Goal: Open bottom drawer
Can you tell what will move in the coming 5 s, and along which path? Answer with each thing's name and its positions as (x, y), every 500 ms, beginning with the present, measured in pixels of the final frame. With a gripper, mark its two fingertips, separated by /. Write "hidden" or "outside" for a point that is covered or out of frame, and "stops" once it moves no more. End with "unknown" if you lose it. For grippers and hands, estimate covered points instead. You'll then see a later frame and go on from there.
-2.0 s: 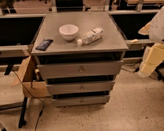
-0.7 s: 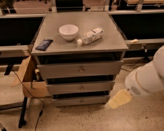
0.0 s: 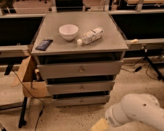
robot gripper with yellow fingers: (89, 130)/(91, 130) (89, 130)/(90, 130) (89, 129)/(90, 130) (85, 113)/(86, 114) (82, 103)/(83, 105) (79, 107)/(79, 109) (77, 108)/(78, 110) (78, 106)/(79, 107) (78, 103)/(79, 104) (79, 98)/(80, 99) (80, 96)/(80, 98)

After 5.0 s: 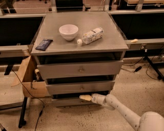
robot gripper with yellow fingers: (80, 96)/(80, 98) (79, 95)/(79, 96) (78, 95)/(79, 96) (78, 95)/(79, 96) (78, 95)/(79, 96) (78, 95)/(79, 97) (78, 95)/(79, 97) (78, 96)/(79, 97) (77, 97)/(78, 98) (79, 98)/(80, 99) (80, 101)/(81, 102)

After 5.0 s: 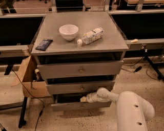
robot gripper with yellow fingers: (80, 101)/(81, 102) (83, 107)/(84, 109) (86, 114)/(87, 115) (88, 117)/(90, 119) (90, 114)/(91, 116) (85, 108)/(86, 110) (82, 103)/(83, 104) (77, 102)/(78, 103) (77, 104)/(78, 105) (78, 100)/(79, 102) (82, 97)/(82, 98)

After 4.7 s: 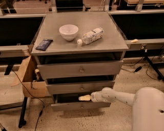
robot gripper with yellow fingers: (79, 98)/(80, 100) (83, 96)/(84, 97) (86, 96)/(87, 98) (88, 99)/(89, 100) (89, 100)/(90, 101) (89, 101)/(90, 102) stops

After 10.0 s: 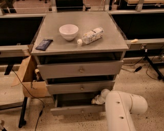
robot gripper with yellow fingers: (91, 102)/(92, 104) (92, 102)/(92, 104) (92, 103)/(93, 104) (92, 104)/(93, 105) (92, 105)/(93, 106) (93, 105)/(93, 106) (93, 105)/(94, 107) stops

